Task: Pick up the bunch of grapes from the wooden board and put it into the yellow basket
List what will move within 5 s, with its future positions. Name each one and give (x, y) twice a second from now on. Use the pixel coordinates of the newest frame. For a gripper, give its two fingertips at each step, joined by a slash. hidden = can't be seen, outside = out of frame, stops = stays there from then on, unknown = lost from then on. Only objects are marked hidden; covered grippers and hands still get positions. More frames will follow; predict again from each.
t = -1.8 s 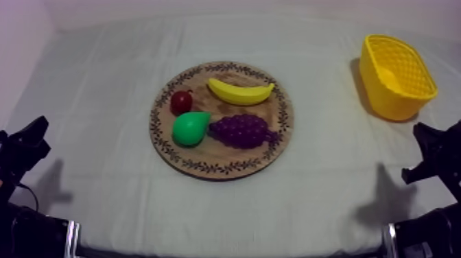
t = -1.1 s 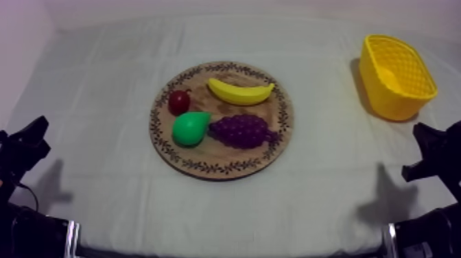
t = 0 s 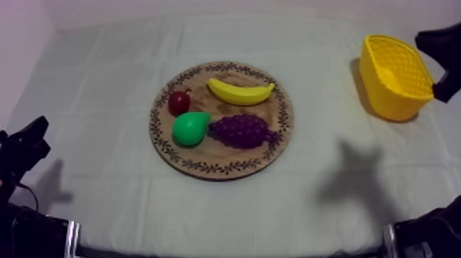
purple bunch of grapes: (242, 131) (242, 131) (242, 131) (242, 131) (242, 131) (242, 131) (242, 131) (242, 131) (242, 128) (248, 105) (279, 54)
robot's right gripper: (425, 42)/(425, 41) (374, 9)/(375, 9) (302, 23)/(302, 23) (253, 53)/(253, 52) (247, 78)/(247, 77) (241, 106)/(253, 61) (236, 124)/(248, 79) (238, 140)/(249, 99) (236, 144)/(246, 109) (239, 125)/(248, 98) (269, 70)/(284, 44)

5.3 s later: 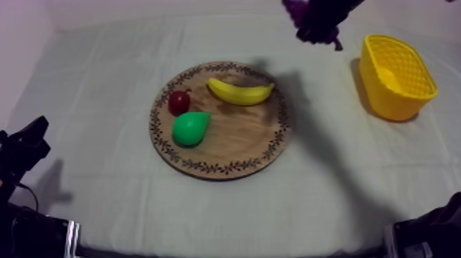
purple bunch of grapes: (311, 19) (370, 0) (403, 16) (403, 56) (392, 69) (388, 79) stops
robot's right gripper: (301, 34)/(320, 13) outside (390, 15)/(415, 13) (388, 57)/(411, 53) (376, 71)/(400, 66) (374, 64)/(406, 58) (400, 44)/(430, 43) (426, 46)/(451, 47) (431, 65)/(449, 64) (428, 103)/(433, 103) (430, 119)/(431, 119)

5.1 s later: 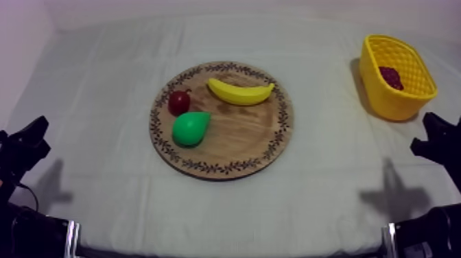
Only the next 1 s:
robot's right gripper: (431, 120)/(431, 120) (428, 128)/(429, 128) (428, 129)/(428, 129)

